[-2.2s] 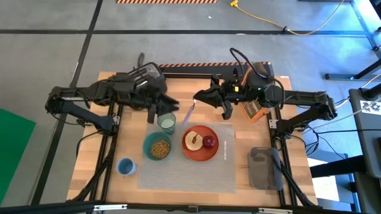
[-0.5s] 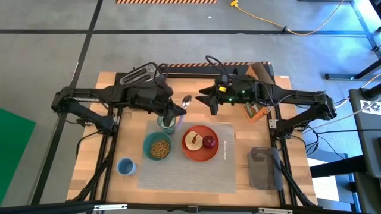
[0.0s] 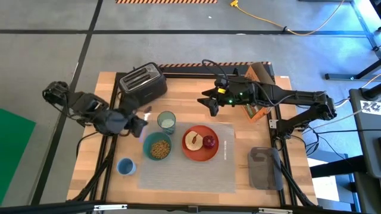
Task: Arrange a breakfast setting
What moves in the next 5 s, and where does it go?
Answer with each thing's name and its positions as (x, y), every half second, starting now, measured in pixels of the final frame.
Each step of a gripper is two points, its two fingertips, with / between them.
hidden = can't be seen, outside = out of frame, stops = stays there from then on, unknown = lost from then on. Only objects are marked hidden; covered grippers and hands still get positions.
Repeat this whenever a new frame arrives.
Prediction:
spoon with lilac handle: (145, 123) (159, 128) (183, 125) (195, 122) (197, 122) (199, 124) (215, 144) (221, 147) (224, 146) stops
robot's left gripper: (149, 122)/(149, 123) (161, 127)/(162, 128) (188, 125)/(188, 125) (198, 119)/(198, 120) (199, 120)/(199, 121) (197, 118)/(197, 121) (184, 112)/(184, 116) (184, 109)/(184, 114) stops
robot's right gripper: (198, 100)/(202, 94) (199, 107)/(203, 101) (202, 126)/(203, 120) (197, 131)/(198, 125) (193, 133)/(193, 130) (195, 133)/(196, 132) (209, 150)/(209, 150) (221, 152)/(221, 152) (226, 148)/(226, 148) (223, 152)/(223, 152) (221, 153)/(223, 153)

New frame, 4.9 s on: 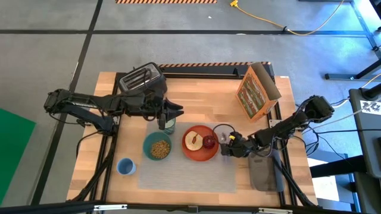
spoon with lilac handle: (225, 147) (224, 149) (224, 147) (221, 149) (219, 150) (217, 150) (217, 150) (223, 147) stops
robot's left gripper: (183, 108)/(184, 112) (182, 111)/(183, 115) (182, 111)/(183, 116) (182, 112)/(183, 117) (182, 112)/(183, 117) (182, 112)/(183, 117) (182, 113)/(183, 117) (182, 113)/(183, 117) (180, 115)/(181, 119) (178, 119)/(179, 123) (168, 117)/(170, 122)
robot's right gripper: (221, 153)/(222, 153) (222, 152)/(228, 152) (229, 136)/(232, 136) (232, 137)/(232, 137) (229, 137)/(229, 137) (222, 137)/(222, 137) (223, 133)/(223, 133) (230, 131)/(230, 131) (224, 131)/(224, 131) (220, 127)/(220, 127) (216, 115)/(216, 115)

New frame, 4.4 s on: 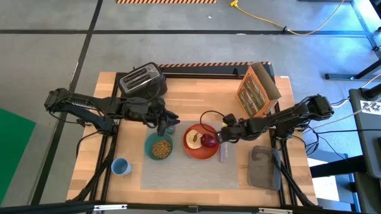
robot's left gripper: (179, 117)/(180, 121) (171, 119)/(173, 124) (138, 140)/(140, 145) (121, 155)/(122, 160) (133, 150)/(134, 155) (144, 112)/(145, 115) (147, 121)/(147, 122) (140, 110)/(140, 110) (138, 111)/(138, 111) (138, 112)/(138, 112) (145, 120)/(145, 120)
robot's right gripper: (223, 130)/(223, 130) (217, 114)/(217, 114) (210, 125)/(210, 125) (205, 125)/(207, 123) (208, 120)/(211, 113) (252, 121)/(251, 121) (245, 137)/(245, 137) (226, 126)/(226, 126) (236, 132)/(236, 132) (244, 133)/(244, 133) (245, 130)/(245, 130)

